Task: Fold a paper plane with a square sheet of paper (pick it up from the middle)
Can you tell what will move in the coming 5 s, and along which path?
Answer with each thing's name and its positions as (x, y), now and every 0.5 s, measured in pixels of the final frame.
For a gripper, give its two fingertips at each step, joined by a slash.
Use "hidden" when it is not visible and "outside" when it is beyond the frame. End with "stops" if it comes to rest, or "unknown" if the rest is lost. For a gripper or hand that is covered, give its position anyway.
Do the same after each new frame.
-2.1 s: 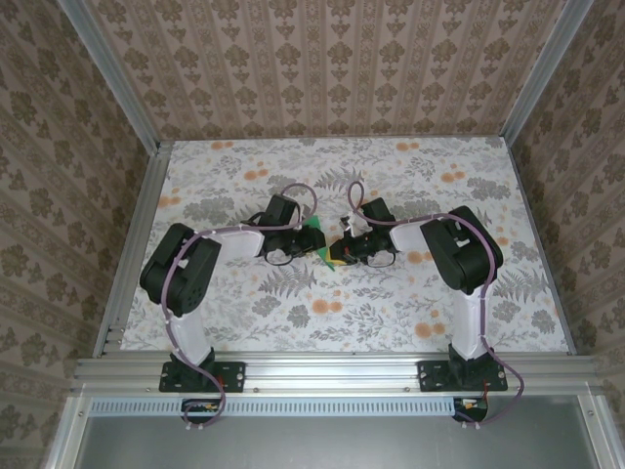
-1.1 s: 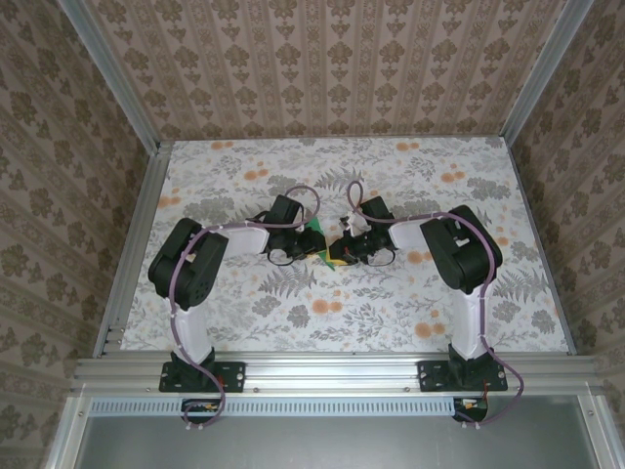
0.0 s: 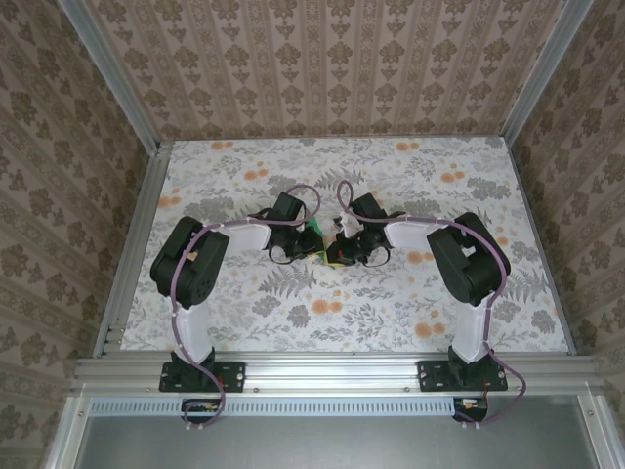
robot's left gripper: (317, 252)/(321, 250) (317, 252)/(321, 250) (317, 252)/(321, 250) (317, 252)/(320, 250) (317, 252)/(321, 250) (315, 249)/(319, 247) (309, 244)/(313, 241) (298, 231)/(303, 229) (294, 229)/(298, 227) (281, 222)/(285, 219) (308, 238)/(312, 236)

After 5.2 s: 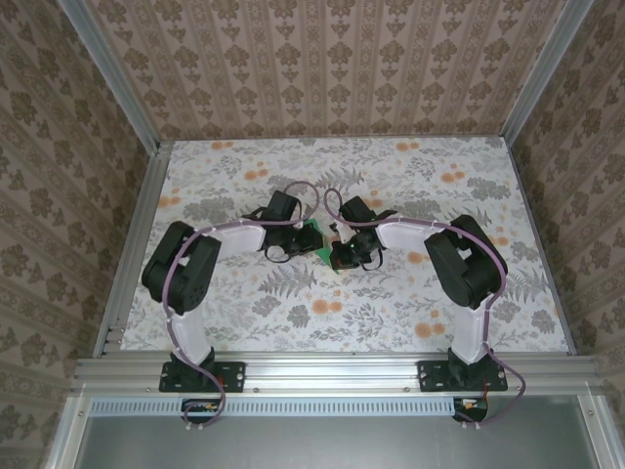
green paper plane: (314, 238) (315, 238) (315, 238) (315, 238) (315, 239) (316, 240) (318, 241) (318, 241) (318, 241) (321, 242) (344, 240)
robot's left gripper: (319, 247)/(322, 246) (318, 249)/(321, 248) (304, 240)/(307, 239) (297, 232)/(300, 230) (285, 222)/(287, 220) (264, 223)/(274, 217) (282, 238)/(307, 234) (304, 245)/(329, 240) (306, 251)/(314, 248) (317, 237)/(317, 237) (338, 225)/(338, 225)
robot's right gripper: (335, 268)/(335, 268) (336, 269)/(336, 269) (336, 269)/(336, 269) (336, 269)/(336, 269) (336, 269)/(336, 269) (333, 263)/(343, 262) (361, 239)/(383, 239) (370, 234)/(399, 239) (367, 235)/(395, 239) (365, 234)/(392, 238) (373, 224)/(396, 230)

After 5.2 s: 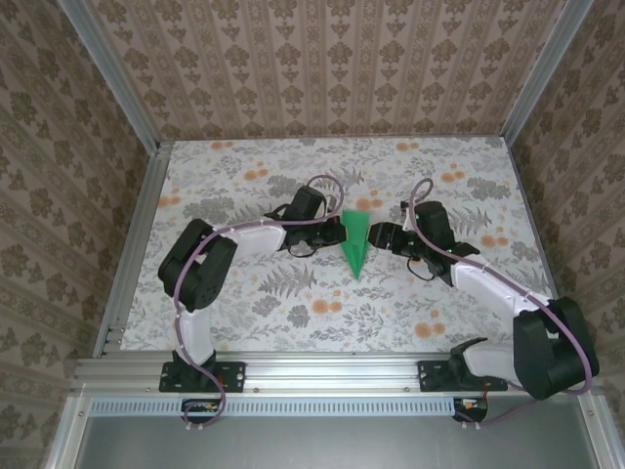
green paper plane: (355, 238) (353, 239) (352, 240) (352, 242) (353, 244) (353, 245) (353, 244) (349, 237) (338, 225) stops
robot's left gripper: (345, 237)/(345, 237) (344, 238)/(344, 238) (343, 241)/(343, 241) (343, 241)/(343, 241) (322, 242)/(333, 238) (273, 241)/(294, 233) (261, 247)/(288, 236) (245, 248)/(274, 234) (220, 260)/(249, 243) (219, 264)/(248, 246) (206, 255)/(236, 237)
robot's right gripper: (369, 233)/(386, 238) (352, 261)/(367, 265) (346, 258)/(361, 262) (348, 254)/(357, 256) (358, 256)/(358, 256) (357, 252)/(359, 251) (355, 256)/(360, 255) (351, 243)/(352, 243) (342, 231)/(344, 231) (340, 233)/(345, 232) (335, 198)/(362, 197)

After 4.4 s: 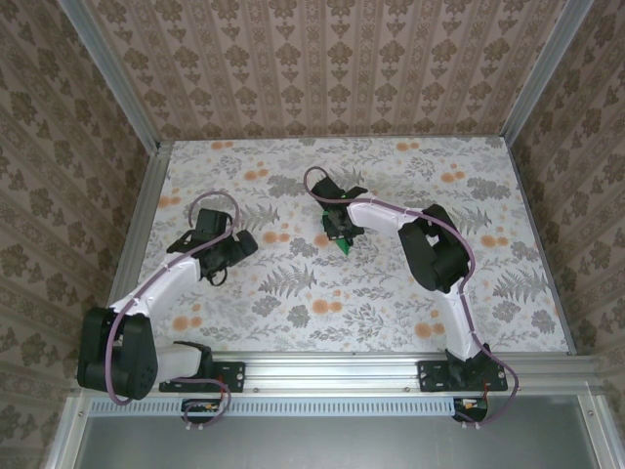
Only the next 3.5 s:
robot's left gripper: (219, 264)/(247, 246) (211, 259)/(240, 241) (180, 247)/(211, 228) (161, 252)/(193, 236) (179, 232)/(213, 227) (186, 222)/(219, 221) (193, 222)/(225, 222) (192, 222)/(225, 222)
robot's right gripper: (340, 233)/(345, 232) (334, 209)/(356, 208) (393, 193)/(431, 198) (445, 213)/(480, 224) (426, 214)/(461, 218) (419, 214)/(452, 215) stops

